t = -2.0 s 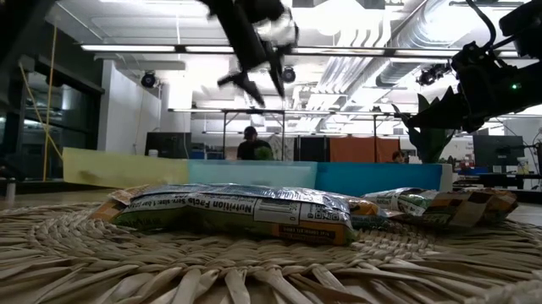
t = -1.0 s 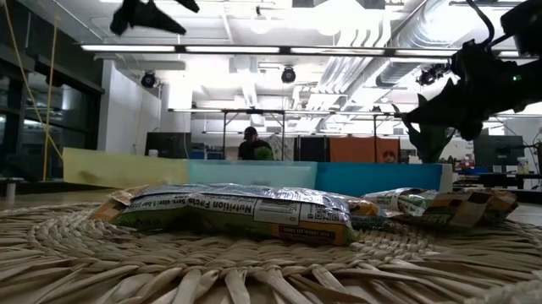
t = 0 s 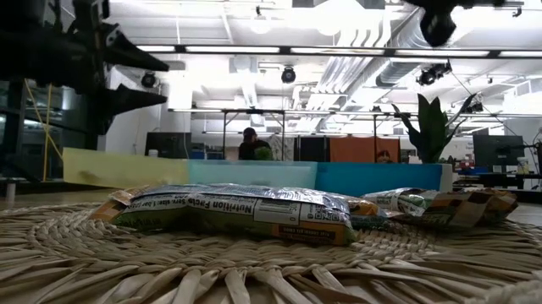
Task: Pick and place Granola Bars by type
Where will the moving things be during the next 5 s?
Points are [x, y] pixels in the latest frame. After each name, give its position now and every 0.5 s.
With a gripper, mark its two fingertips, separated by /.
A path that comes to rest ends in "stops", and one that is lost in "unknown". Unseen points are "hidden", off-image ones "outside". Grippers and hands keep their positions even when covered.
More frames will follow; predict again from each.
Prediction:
green granola bar: [233, 215] [233, 215] [233, 215] [233, 215] [233, 215] [233, 215] [233, 215] [233, 215] [233, 215] [233, 215] [244, 215]
robot's left gripper: [168, 95]/[170, 65] [167, 100]/[168, 75] [179, 84]/[168, 58] [161, 50]/[133, 23] [159, 35]/[131, 8] outside outside [150, 30]/outside [148, 10]/outside outside outside
robot's right gripper: outside outside outside outside/[301, 8] outside/[263, 23] [219, 34]/[229, 73] [225, 51]/[233, 103] [201, 91]/[219, 124] [186, 121]/[219, 156] [193, 155]/[229, 180] [185, 186]/[229, 208]

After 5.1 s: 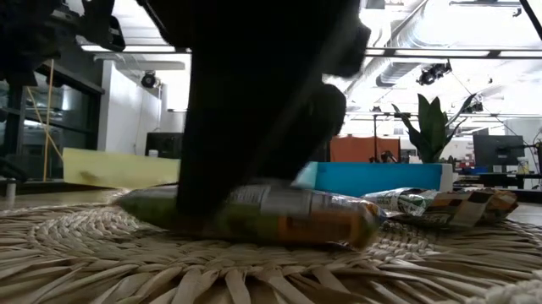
green granola bar: [248, 215] [241, 214] [240, 214] [240, 213] [203, 211] [161, 116] hidden hidden [298, 0] [327, 27] [346, 63]
robot's left gripper: outside outside [114, 1]/outside [114, 1]/outside [114, 1]/outside [114, 1]/outside [117, 11]/outside [118, 19]/outside [119, 24]/[79, 1] stops
robot's right gripper: [188, 220]/[233, 231] [188, 246]/[227, 241] [206, 249]/[229, 244] [212, 248]/[227, 245] [170, 235]/[183, 237] [125, 128]/[138, 137] outside outside outside [329, 34]/[331, 34] [339, 90]/[341, 91]

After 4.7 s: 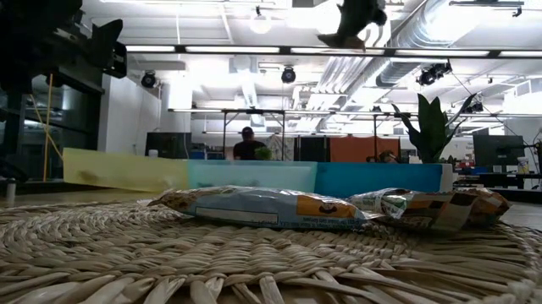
green granola bar: [342, 41] [349, 78] [356, 116] [362, 154] [357, 179] [356, 184] stops
robot's right gripper: [335, 48]/[336, 49] [338, 114]/[340, 115] [352, 160]/[355, 162] [348, 157]/[352, 160] [328, 131]/[333, 138] [310, 31]/[308, 41] outside/[350, 12] [413, 4]/[395, 18] [494, 71]/[433, 92] [518, 143]/[445, 153] [514, 195]/[442, 197]

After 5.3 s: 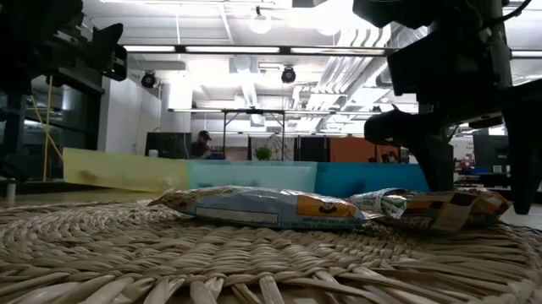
orange and white granola bar: [462, 205] [462, 205] [454, 193] [448, 185] [452, 192] [456, 199] [459, 203] [458, 203] [456, 204] [458, 204] [455, 192]
robot's left gripper: [120, 28]/[80, 5] [120, 28]/[80, 5] [120, 28]/[80, 5] [120, 28]/[80, 5] [120, 28]/[80, 5] [120, 29]/[80, 6] [120, 29]/[80, 6] [120, 30]/[80, 7] [120, 39]/[80, 16] [120, 46]/[80, 23] [120, 46]/[80, 23]
robot's right gripper: [517, 222]/[447, 219] [503, 227]/[451, 224] [492, 226]/[456, 224] [465, 182]/[439, 184] [423, 86]/[400, 98] [475, 113]/[442, 121] [517, 170]/[465, 176] [516, 197]/[430, 195] [492, 228]/[421, 214] [487, 226]/[443, 219] [481, 224]/[448, 220]

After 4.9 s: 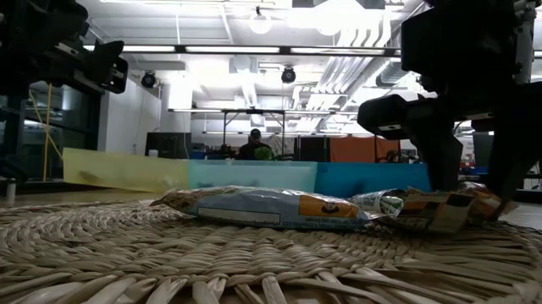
orange and white granola bar: [462, 203] [427, 149] [364, 62] hidden hidden hidden [310, 23] [334, 70] [352, 119] [361, 139] [371, 155]
robot's right gripper: [483, 225]/[445, 219] [457, 201]/[433, 199] [363, 79]/[345, 83] outside outside outside [293, 12]/[298, 11] [333, 74]/[338, 74] [345, 124]/[350, 125] [357, 145]/[362, 147] [359, 147]/[364, 149]

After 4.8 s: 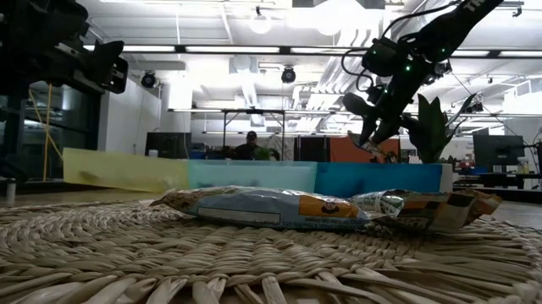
orange and white granola bar: [368, 146] [375, 168] [379, 185] stops
robot's right gripper: [359, 146]/[365, 149] [359, 149]/[365, 151] [356, 149]/[364, 153] [316, 104]/[321, 111] [276, 11]/[276, 23] outside outside outside/[241, 32] [251, 86]/[261, 118] [242, 138]/[259, 154] [240, 159]/[256, 168]

